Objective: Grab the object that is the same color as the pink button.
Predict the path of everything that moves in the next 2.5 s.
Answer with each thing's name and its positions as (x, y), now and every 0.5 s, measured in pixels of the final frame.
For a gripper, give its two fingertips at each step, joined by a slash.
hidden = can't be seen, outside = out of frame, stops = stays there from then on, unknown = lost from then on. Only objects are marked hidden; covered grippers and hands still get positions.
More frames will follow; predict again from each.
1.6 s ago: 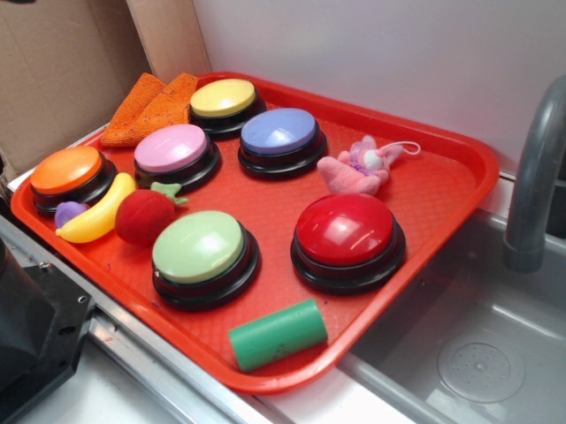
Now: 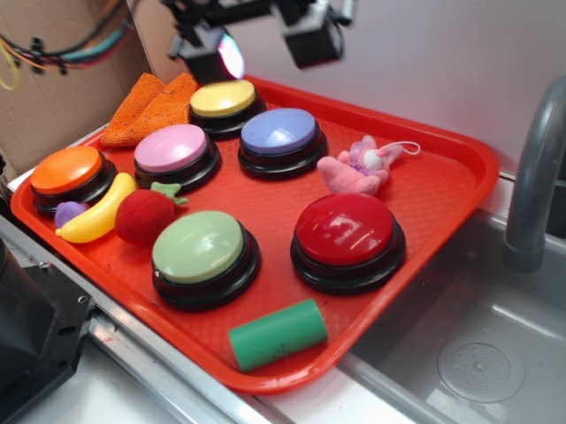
pink plush bunny: (358, 168) (358, 168) (358, 168) (343, 147) (317, 112) (291, 78)
robot's right gripper: (245, 86)/(322, 68) (294, 140)/(367, 127) (319, 172)/(389, 163) (328, 195)/(397, 189) (335, 195)/(387, 191) (302, 118)/(345, 120)

